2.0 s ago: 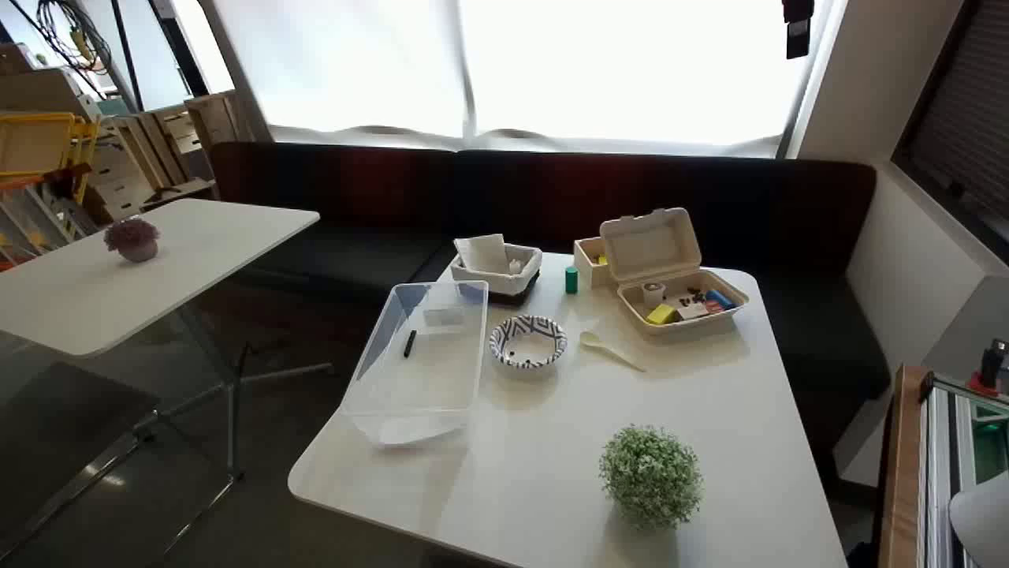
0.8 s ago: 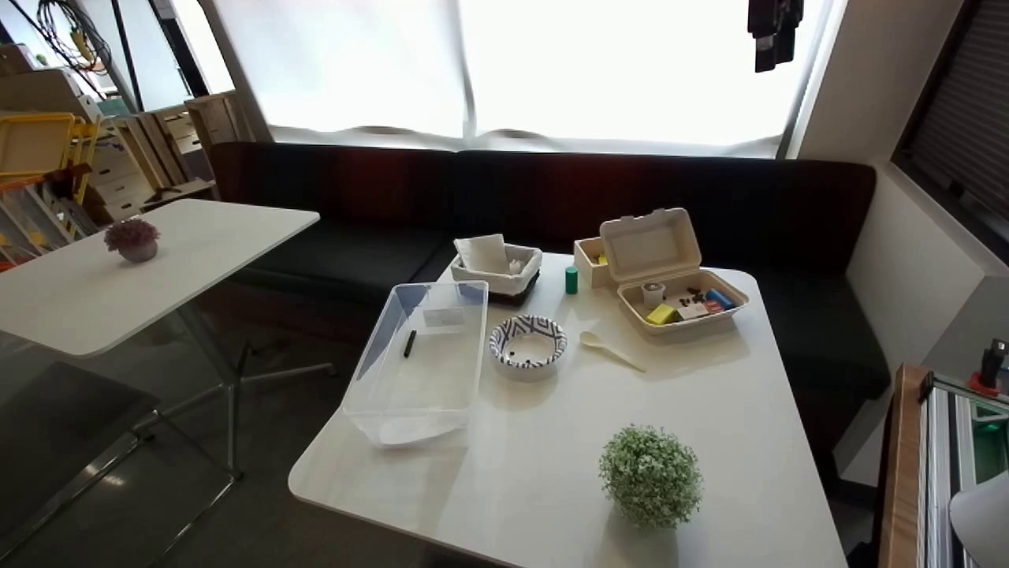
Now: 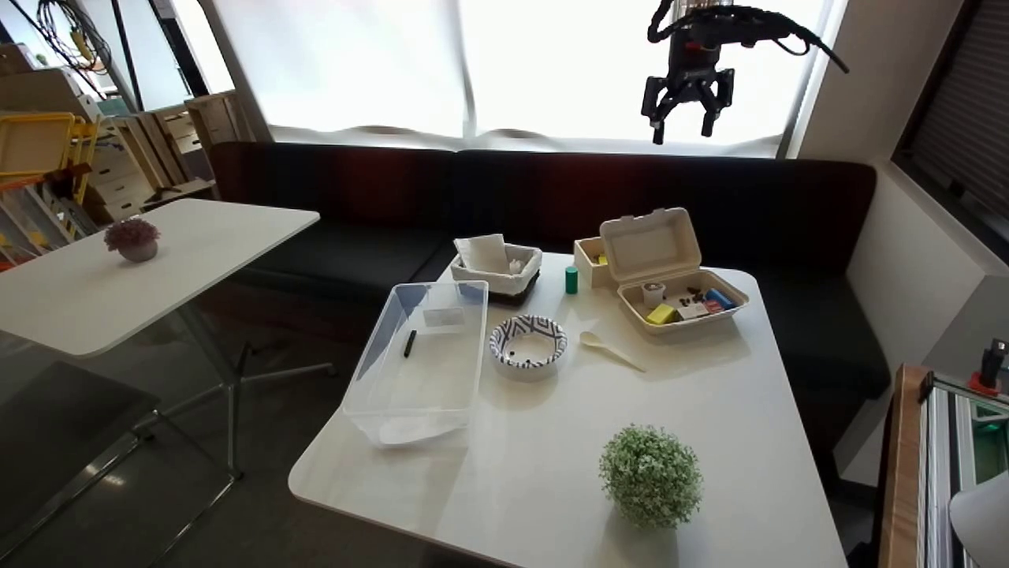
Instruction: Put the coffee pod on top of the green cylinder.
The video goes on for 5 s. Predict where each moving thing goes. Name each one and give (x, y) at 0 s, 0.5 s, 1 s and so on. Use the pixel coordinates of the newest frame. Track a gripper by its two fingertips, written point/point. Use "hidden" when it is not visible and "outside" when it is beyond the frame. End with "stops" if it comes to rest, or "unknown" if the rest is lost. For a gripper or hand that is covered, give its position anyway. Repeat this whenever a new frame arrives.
gripper: (706, 136)/(662, 144) (703, 142)/(659, 150) (692, 181)/(651, 191) (679, 216)/(642, 228) (672, 241)/(637, 253) (669, 261)/(636, 274) (671, 275)/(641, 286) (671, 279)/(643, 289) (664, 284)/(638, 292) (659, 287)/(640, 293) (655, 272)/(636, 278)

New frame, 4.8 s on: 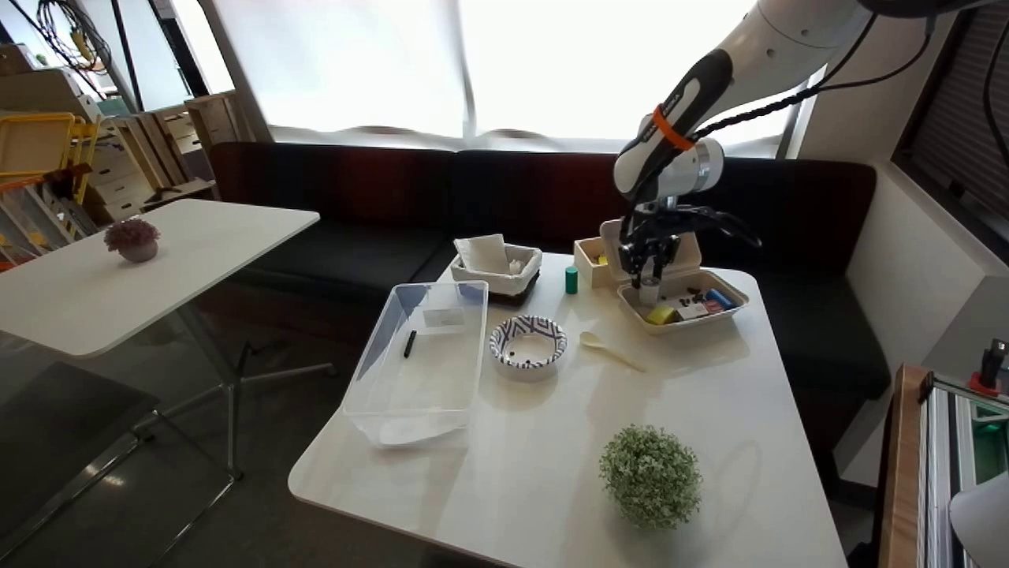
white coffee pod: (648, 290) (638, 264) (613, 249) (604, 246) (602, 237) (597, 234) (590, 239) (586, 242) (581, 246) (577, 251) (575, 254)
gripper: (657, 282)/(639, 287) (648, 255)/(629, 261) (622, 240)/(605, 246) (612, 235)/(594, 241) (612, 231)/(594, 236) (606, 223)/(589, 229) (596, 233)/(580, 239) (594, 234)/(578, 240) (589, 238)/(573, 244) (583, 242)/(568, 248) (580, 246)/(566, 253)

